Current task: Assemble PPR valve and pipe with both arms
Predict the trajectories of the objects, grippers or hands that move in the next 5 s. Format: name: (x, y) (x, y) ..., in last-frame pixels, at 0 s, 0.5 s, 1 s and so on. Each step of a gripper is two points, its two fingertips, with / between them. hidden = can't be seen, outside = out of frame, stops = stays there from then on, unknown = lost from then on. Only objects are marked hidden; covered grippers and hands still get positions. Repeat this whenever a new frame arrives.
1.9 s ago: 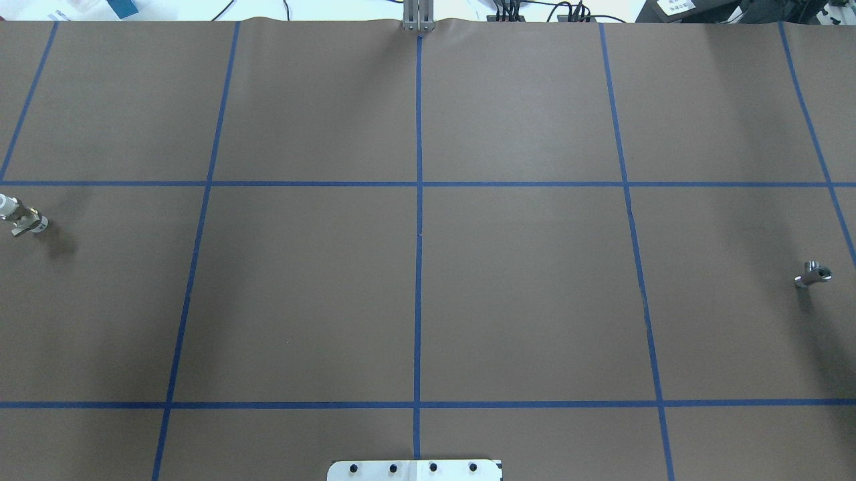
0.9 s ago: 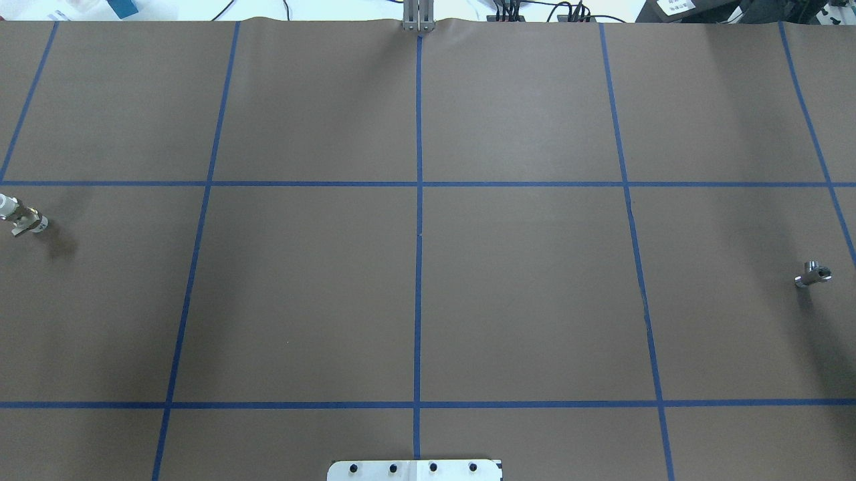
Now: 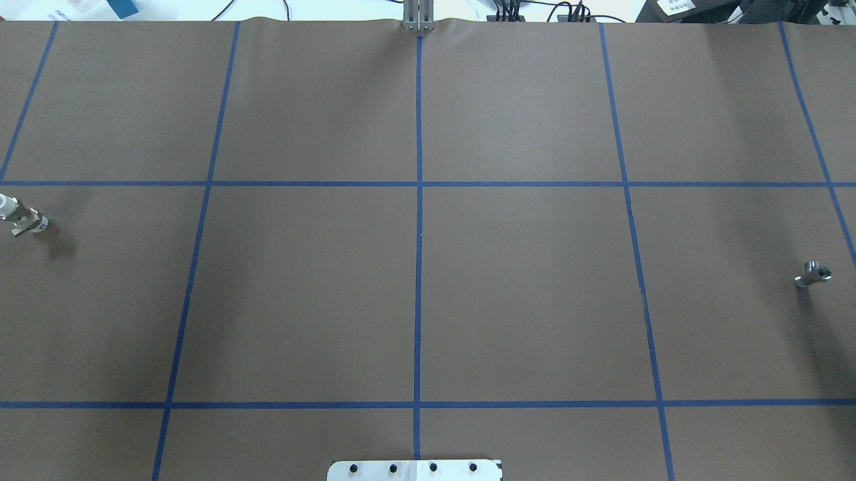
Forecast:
robot's left gripper: outside outside outside outside outside outside/(1, 210) outside/(1, 213) outside/(4, 214) outside/(15, 202) stops
robot's right gripper: outside outside outside (846, 212)/outside (835, 228)/outside (833, 249)/outside (824, 251)/outside stops

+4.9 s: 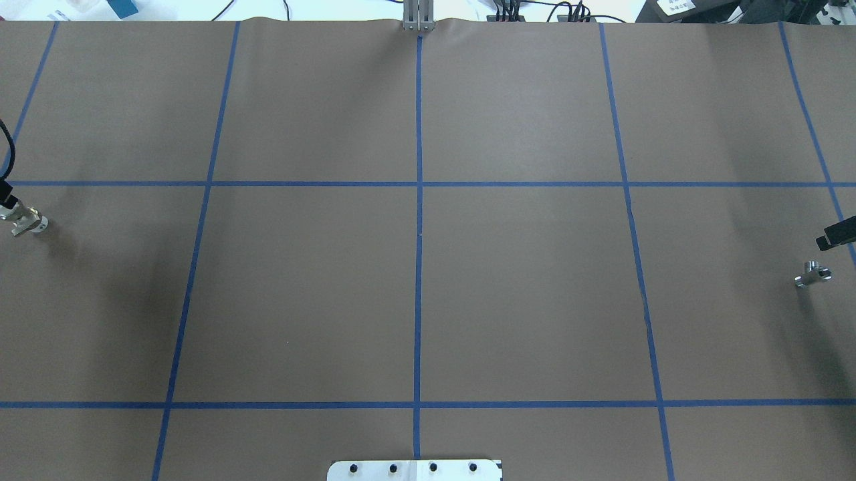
white and brass PPR valve: (23, 216) (23, 216) (75, 195) (171, 186) (334, 203) (393, 205) (410, 208) (416, 214) stops
robot's left gripper: outside/(12, 204) outside/(9, 204) (18, 185)/(36, 188) (145, 164)/(166, 165) (322, 194)/(343, 193) (387, 195)/(408, 194) (398, 197)/(418, 196) (400, 202)/(421, 202) stops
robot's right gripper: (820, 248)/outside (820, 247)/outside (819, 246)/outside (818, 245)/outside (812, 237)/outside stops

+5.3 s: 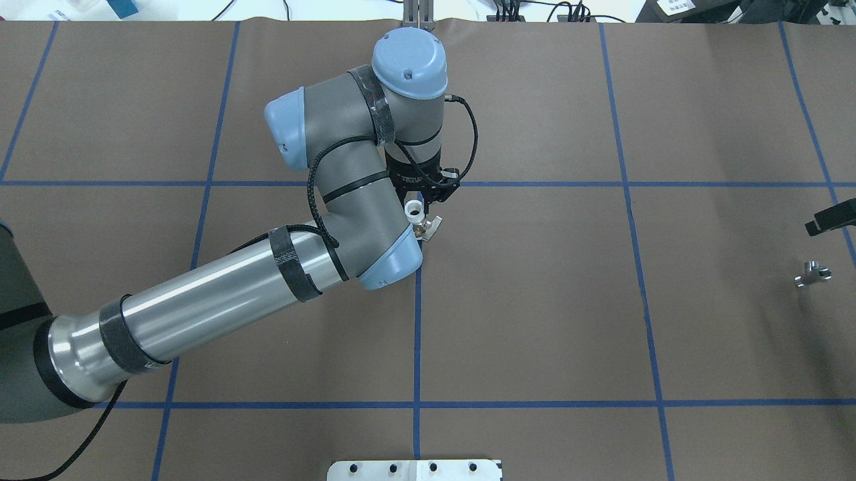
robot's left gripper: (404, 208)/(423, 208) (404, 209)/(425, 209) (396, 209)/(434, 209) (382, 197)/(437, 198) (319, 198)/(377, 199) (306, 200)/(365, 202) stops
robot's right gripper: (809, 233)/outside (809, 232)/outside (809, 231)/outside (810, 230)/outside (811, 242)/outside (791, 256)/(840, 257) (790, 269)/(835, 270) (798, 278)/(842, 278) (799, 280)/(834, 280) stops

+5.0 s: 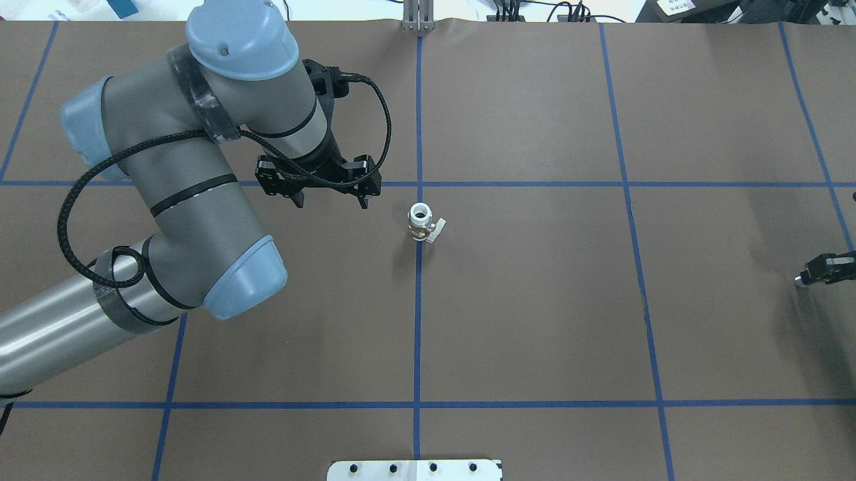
chrome pipe fitting: (813, 274) (809, 271) (793, 257) (673, 182) (531, 165) (441, 173) (420, 187) (420, 190) (420, 194) stops
robot's left gripper: (304, 201)/(363, 202) (305, 201)/(363, 202) (290, 200)/(348, 203) (220, 187)/(276, 197) (145, 172)/(200, 190) (109, 165)/(163, 186) stops
robot's right gripper: (803, 281)/(827, 281) (805, 279)/(819, 279) (778, 250)/(793, 250) (664, 175)/(680, 178) (507, 169)/(523, 174) (422, 180)/(438, 186) (410, 197)/(426, 202) (412, 200)/(428, 204) (412, 205)/(428, 210) stops

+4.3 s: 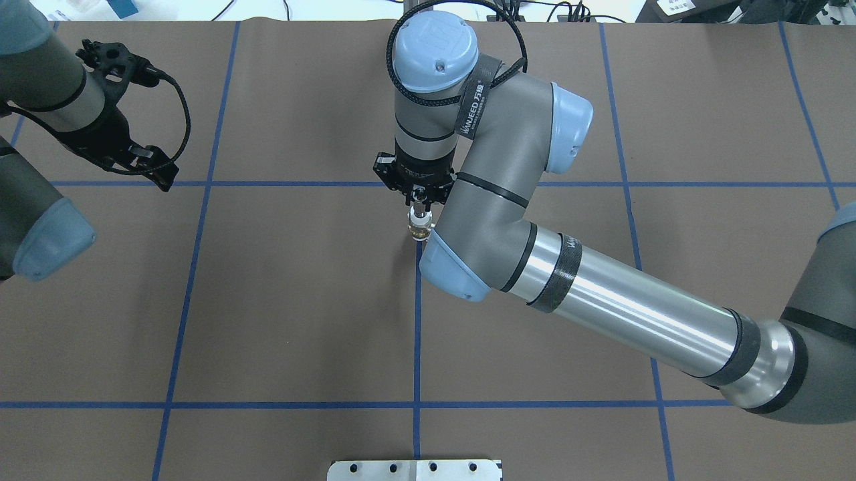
robot's left gripper: (114, 166)/(167, 185) (115, 165)/(168, 185) (115, 165)/(169, 184) (116, 165)/(170, 184) (117, 165)/(170, 184) (116, 165)/(170, 184) (117, 165)/(171, 184) (118, 164)/(171, 183) (119, 163)/(172, 182) (119, 162)/(173, 181) (66, 163)/(121, 180)
robot's right gripper: (413, 208)/(429, 212) (415, 209)/(430, 212) (414, 208)/(429, 212) (414, 208)/(430, 212) (413, 208)/(429, 212) (408, 208)/(424, 212) (412, 211)/(428, 215) (413, 212)/(431, 217) (397, 203)/(445, 215) (468, 198)/(522, 211) (604, 189)/(659, 191)

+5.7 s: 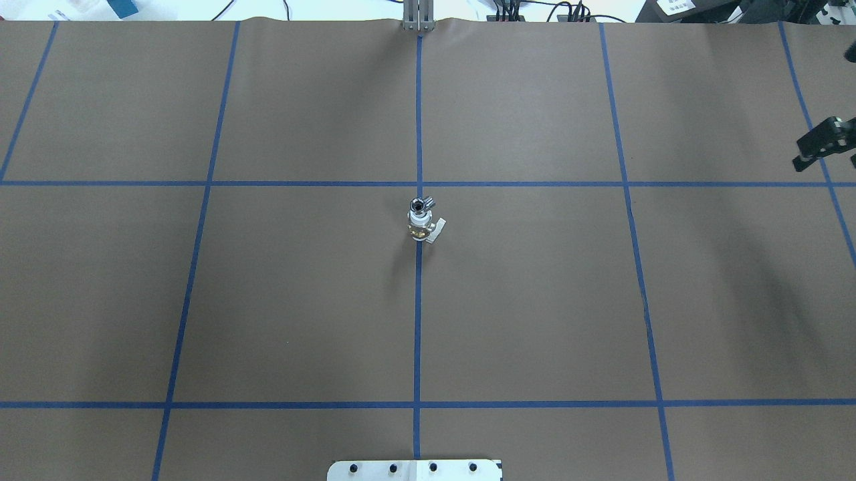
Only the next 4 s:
robot's right gripper: (790, 171)/(844, 168) outside outside outside outside outside outside stops

